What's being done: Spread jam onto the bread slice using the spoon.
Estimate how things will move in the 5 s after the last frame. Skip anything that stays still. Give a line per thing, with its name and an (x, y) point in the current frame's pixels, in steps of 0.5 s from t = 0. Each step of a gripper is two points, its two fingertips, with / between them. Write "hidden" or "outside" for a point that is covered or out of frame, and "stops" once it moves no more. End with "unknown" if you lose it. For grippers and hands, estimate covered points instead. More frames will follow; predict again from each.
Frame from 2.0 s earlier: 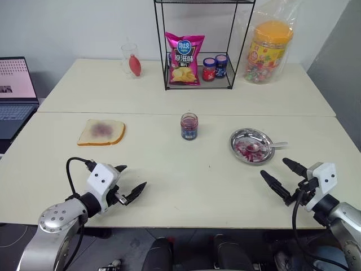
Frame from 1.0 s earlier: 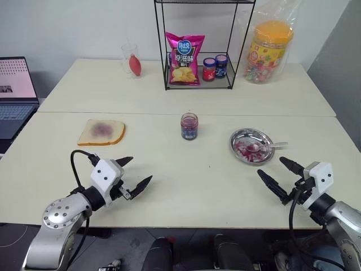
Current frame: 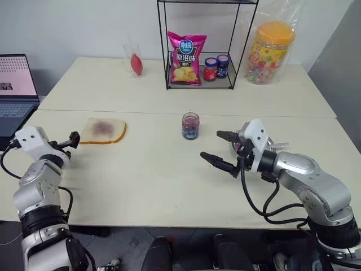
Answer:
bread slice: (102, 132) (102, 132) (102, 132) (105, 129) (138, 151) (173, 178) (178, 176) stops
left gripper: (52, 143)/(76, 133) (81, 142)/(96, 133) (99, 142)/(89, 137) (101, 138)/(93, 132) (130, 148)/(130, 145) (164, 160)/(169, 164) (172, 155)/(176, 163) (160, 144)/(165, 158) (162, 138)/(167, 163) (195, 151)/(194, 184) (196, 152)/(195, 184)
right gripper: (217, 133)/(200, 154) (214, 134)/(199, 155) (215, 137)/(200, 158) (220, 135)/(204, 155) (226, 144)/(214, 169) (231, 157)/(223, 187) (227, 163)/(220, 194) (237, 151)/(225, 179) (272, 139)/(252, 151) (296, 143)/(281, 135) (275, 139)/(272, 132)

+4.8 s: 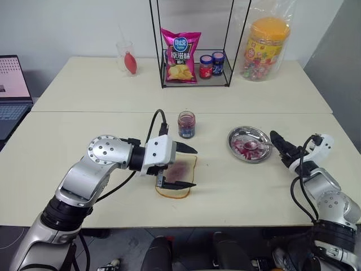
metal spoon: (263, 144) (261, 143) (261, 141) (250, 110) (214, 104) (193, 110) (189, 118) (190, 118) (191, 115) (192, 111) (194, 108)
left gripper: (198, 152)/(197, 185) (194, 152)/(192, 184) (191, 149)/(191, 179) (156, 132)/(169, 155) (142, 129)/(159, 149) (142, 129)/(160, 148) (145, 128)/(162, 148) (146, 128)/(162, 148) stops
right gripper: (275, 138)/(272, 132) (275, 139)/(273, 133) (277, 135)/(276, 130) (268, 97)/(266, 91) (223, 89)/(221, 84) (194, 97)/(192, 94) (186, 107)/(183, 105) (187, 107)/(186, 104) (192, 103)/(190, 100) (197, 99)/(195, 95) (200, 95)/(198, 90)

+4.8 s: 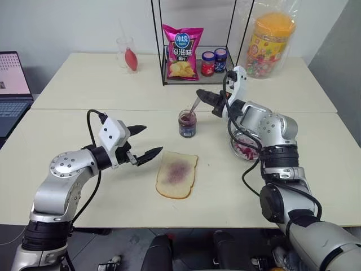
metal spoon: (193, 108) (194, 107) (195, 107) (195, 106) (195, 102) (193, 97) (190, 95) (186, 114) (183, 132) (179, 146) (178, 158)
left gripper: (147, 127)/(164, 147) (149, 126)/(165, 146) (150, 126)/(166, 146) (151, 125)/(167, 145) (150, 125)/(166, 145) (145, 127)/(161, 147) (137, 133)/(153, 152) (140, 143)/(154, 164) (142, 152)/(155, 176) (144, 163)/(155, 188) (143, 164)/(154, 190)
right gripper: (199, 95)/(197, 91) (202, 94)/(200, 90) (205, 94)/(203, 89) (206, 93)/(204, 88) (208, 89)/(207, 83) (209, 82)/(207, 76) (206, 79)/(205, 73) (197, 98)/(194, 93) (187, 118)/(184, 114) (180, 132)/(178, 128) (183, 143)/(180, 138)

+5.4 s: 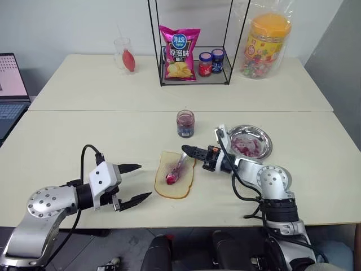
metal spoon: (178, 167) (183, 159) (188, 154) (187, 158) (191, 153) (187, 153) (180, 163) (203, 149) (252, 121) (256, 129) (259, 137)
left gripper: (142, 166)/(152, 192) (144, 162)/(155, 188) (146, 161)/(156, 187) (147, 163)/(156, 189) (146, 163)/(156, 189) (146, 164)/(156, 190) (147, 164)/(157, 191) (154, 160)/(163, 188) (182, 135)/(192, 165) (193, 135)/(202, 165) (205, 135)/(213, 165)
right gripper: (184, 151)/(182, 147) (193, 143)/(190, 139) (197, 138)/(195, 133) (195, 141)/(193, 136) (201, 136)/(199, 132) (197, 137)/(194, 132) (188, 146)/(185, 141) (213, 133)/(211, 128) (268, 110)/(266, 103) (274, 120)/(271, 113) (280, 131)/(276, 122)

